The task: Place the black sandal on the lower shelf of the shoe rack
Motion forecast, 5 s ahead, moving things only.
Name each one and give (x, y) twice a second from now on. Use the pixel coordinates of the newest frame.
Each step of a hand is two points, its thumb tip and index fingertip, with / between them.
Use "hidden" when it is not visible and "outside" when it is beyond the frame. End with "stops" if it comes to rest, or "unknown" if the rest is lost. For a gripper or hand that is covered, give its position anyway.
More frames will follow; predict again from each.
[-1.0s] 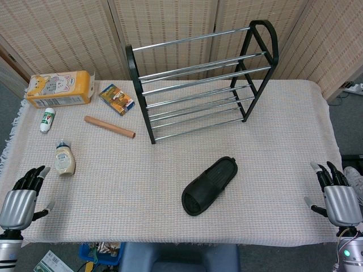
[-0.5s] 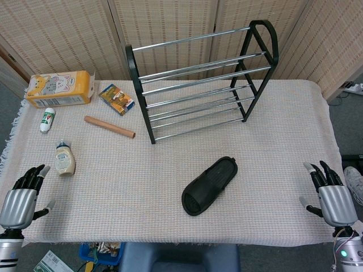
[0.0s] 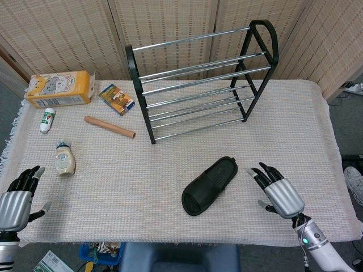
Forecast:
black sandal: (209, 186) (209, 186) (209, 186) (201, 176) (198, 169) (198, 169) (198, 169) (198, 169) (202, 162) (212, 147) (211, 132)
left robot hand: (50, 202)/(44, 167) (46, 205)/(39, 169) (45, 205)/(38, 171) (43, 206)/(35, 171) (42, 206)/(35, 172) (46, 207)/(40, 172) (44, 209)/(38, 173) (44, 209)/(37, 174) (44, 209)/(38, 174) (46, 209)/(42, 173) (46, 211)/(42, 174)
right robot hand: (259, 201)/(247, 169) (226, 201)/(207, 172) (206, 206)/(182, 181) (191, 192)/(169, 164) (194, 181)/(176, 151) (219, 175)/(202, 144) (220, 174)/(203, 146) (221, 173)/(207, 149) (228, 170)/(215, 146) (236, 161)/(228, 133) (233, 149)/(229, 122)

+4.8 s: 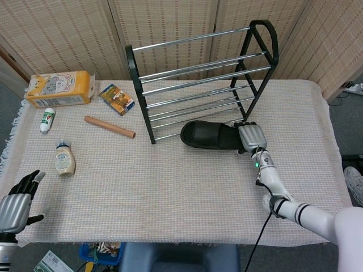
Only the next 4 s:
black sandal: (215, 136) (205, 126) (199, 120) (199, 120) (199, 120) (194, 117) (189, 114) stops
left robot hand: (48, 210)/(45, 173) (42, 212)/(38, 175) (39, 213)/(34, 177) (40, 213)/(35, 177) (43, 212)/(37, 177) (43, 213)/(38, 177) (42, 214)/(37, 178) (41, 213)/(36, 177) (49, 205)/(46, 170)
right robot hand: (237, 152)/(233, 125) (226, 144)/(224, 117) (219, 139)/(218, 111) (222, 141)/(221, 111) (230, 144)/(228, 114) (223, 153)/(217, 122) (216, 160)/(204, 128) (222, 162)/(210, 129) (260, 167)/(255, 131)

